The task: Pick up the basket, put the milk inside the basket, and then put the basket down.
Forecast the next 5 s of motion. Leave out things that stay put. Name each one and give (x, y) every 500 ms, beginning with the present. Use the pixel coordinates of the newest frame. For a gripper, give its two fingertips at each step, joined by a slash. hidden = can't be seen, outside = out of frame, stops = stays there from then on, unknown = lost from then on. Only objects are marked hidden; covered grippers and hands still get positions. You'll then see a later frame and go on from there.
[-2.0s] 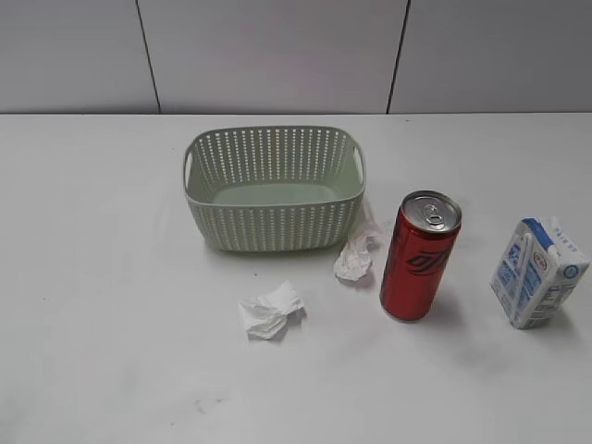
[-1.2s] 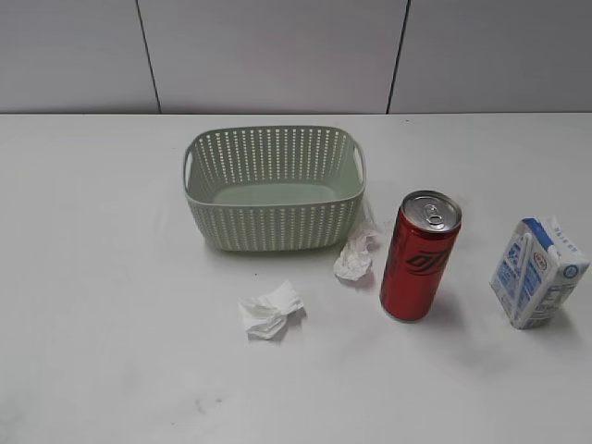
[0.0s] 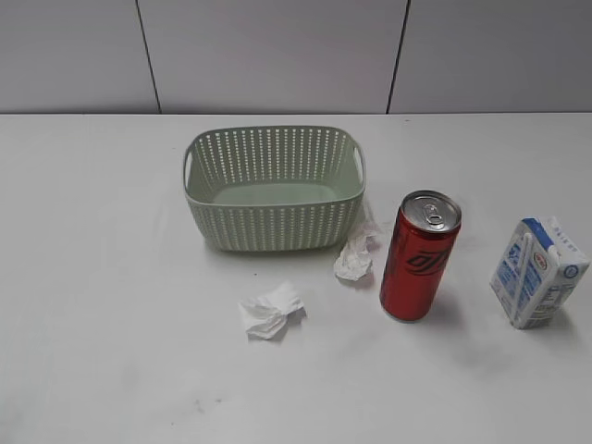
green perforated basket: (275, 188) (275, 188) (275, 188) (275, 188) (275, 188) (275, 188) (279, 190) (268, 197) (230, 211) (192, 225) (193, 260)
robot's left gripper: outside outside outside (75, 114)/(131, 119) (161, 160)/(210, 164) (174, 191)/(217, 194) (197, 191)/(203, 191) (199, 179)/(199, 179) (150, 135)/(150, 135) (87, 167)/(87, 167) (68, 289)/(68, 289)

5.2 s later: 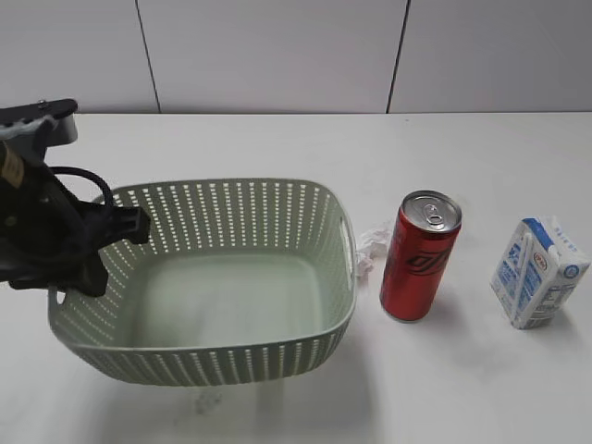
green perforated basket: (205, 280) (210, 277) (212, 276) (214, 275) (214, 274) (214, 272) (214, 271) (215, 270) (213, 276) (212, 283) (212, 287)
blue and white milk carton: (539, 273) (539, 273) (539, 273) (538, 273) (544, 264) (519, 242) (400, 231) (281, 221) (274, 241) (271, 262) (270, 270)
robot's left gripper: (93, 283)/(93, 283) (100, 277)/(100, 277) (105, 279)/(105, 279) (106, 278)/(106, 278) (106, 277)/(106, 277) (108, 273)/(108, 273) (108, 272)/(108, 272) (109, 272)/(109, 272) (105, 276)/(105, 276) (107, 282)/(107, 282) (106, 283)/(106, 283)
robot's right gripper: outside outside (536, 245)/outside (514, 280)/(568, 276) (531, 285)/(561, 283) outside (389, 117)/(425, 106) (259, 217)/(290, 202) (245, 259)/(288, 232) (273, 178)/(327, 145) (522, 87)/(581, 76)

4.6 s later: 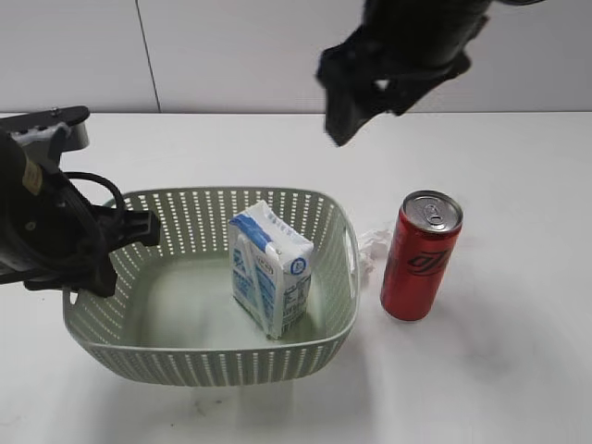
green perforated basket: (212, 285) (212, 287) (212, 290) (215, 289) (213, 286) (203, 262) (209, 183) (233, 180) (254, 184) stops
blue and white milk carton: (270, 268) (270, 271) (270, 273) (273, 270) (271, 267) (258, 243) (260, 169) (274, 169) (287, 171) stops
robot's left gripper: (107, 282)/(107, 282) (105, 284)/(105, 284) (104, 290)/(104, 290) (108, 291)/(108, 291) (108, 291)/(108, 291) (93, 272)/(93, 272) (105, 180)/(105, 180) (154, 161)/(154, 161) (177, 181)/(178, 181) (149, 170)/(200, 164) outside/(63, 77)
robot's right gripper: (327, 143)/(381, 117) (590, 89)/outside outside outside outside stops

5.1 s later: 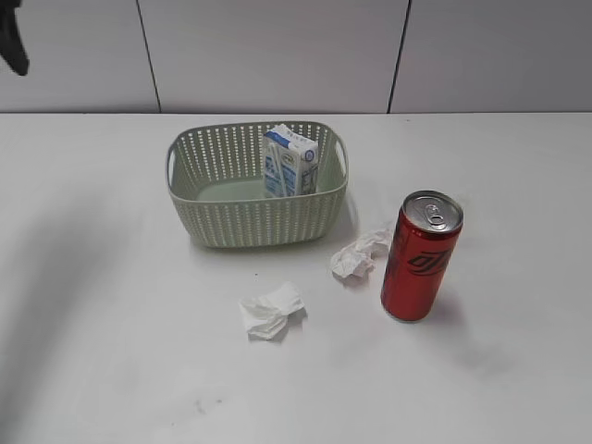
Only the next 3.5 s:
robot's left gripper: outside/(18, 73) outside outside stops

